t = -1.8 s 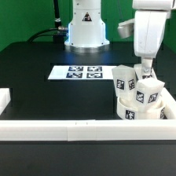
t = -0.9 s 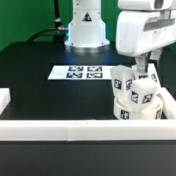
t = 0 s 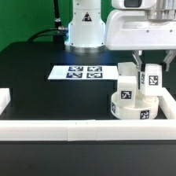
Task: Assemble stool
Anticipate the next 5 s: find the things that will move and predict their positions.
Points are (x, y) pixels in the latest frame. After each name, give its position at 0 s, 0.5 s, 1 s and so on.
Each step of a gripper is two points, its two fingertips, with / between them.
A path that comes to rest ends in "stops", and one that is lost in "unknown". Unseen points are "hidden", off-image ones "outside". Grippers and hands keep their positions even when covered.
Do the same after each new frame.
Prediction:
round white stool seat: (135, 106) (133, 106) stops
white stool leg: (151, 82) (150, 83) (150, 84) (152, 85) (153, 86) stops
white stool leg: (127, 93) (121, 92) (119, 91) stops
gripper: (144, 71)/(160, 71) (144, 71)/(160, 72) (146, 71)/(159, 73) (148, 73)/(154, 77) (147, 72)/(157, 78) (154, 64)/outside (150, 65)/outside (150, 67)/outside (154, 69)/outside (152, 72)/(169, 66) (155, 74)/(160, 67)

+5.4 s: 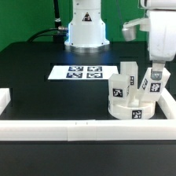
round white stool seat: (132, 106) (132, 106) (131, 106) (131, 105) (130, 105) (132, 105) (135, 106) (138, 106) (139, 106) (140, 106) (140, 106)
white stool leg: (119, 91) (119, 91) (119, 91) (118, 91) (118, 91) (121, 91) (124, 91) (127, 92) (130, 92) (133, 93) (135, 93)
gripper: (157, 78)/(154, 70) (151, 80)/(148, 73) (150, 79)/(148, 74) (144, 78)/(149, 73) (141, 77)/(153, 74) (139, 75)/(156, 75) (143, 74)/(160, 76) (149, 74)/(163, 77) (159, 74)/(165, 78) (161, 73)/(164, 79) (164, 60)/(174, 68)

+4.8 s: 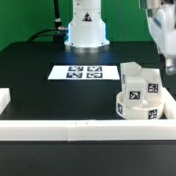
round white stool seat: (140, 106) (140, 106) (140, 106) (140, 106) (140, 106) (140, 106) (140, 106) (140, 106) (139, 106) (138, 106) (136, 105)
white stool leg: (135, 93) (135, 93) (135, 93) (135, 93) (135, 93) (135, 93) (135, 93) (135, 93) (134, 93) (133, 93) (128, 91)
gripper: (165, 61)/(172, 71) (159, 61)/outside (155, 61)/outside (157, 63)/outside (158, 65)/outside (161, 66)/(174, 60) (158, 76)/(160, 67) (154, 83)/(152, 73) (152, 81)/(152, 75) (147, 79)/(157, 75) (146, 78)/(160, 76)

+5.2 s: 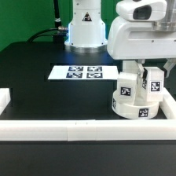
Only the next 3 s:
round white stool seat: (136, 104) (137, 103) (138, 103) (138, 102) (137, 101) (137, 99) (135, 99)
white stool leg: (153, 86) (154, 85) (156, 85) (157, 85) (159, 85) (157, 85) (153, 85)
white stool leg: (127, 90) (125, 89) (125, 88) (127, 87) (129, 85) (127, 84) (122, 84)
white stool leg: (131, 78) (134, 77) (136, 77) (136, 76) (135, 75) (138, 73) (135, 75)
gripper: (146, 77)/(161, 77) (150, 76)/(166, 78) (152, 75)/(166, 79) (156, 75)/(165, 80) (161, 75)/(164, 80) (164, 76)/(160, 80) (162, 52)/(159, 59)

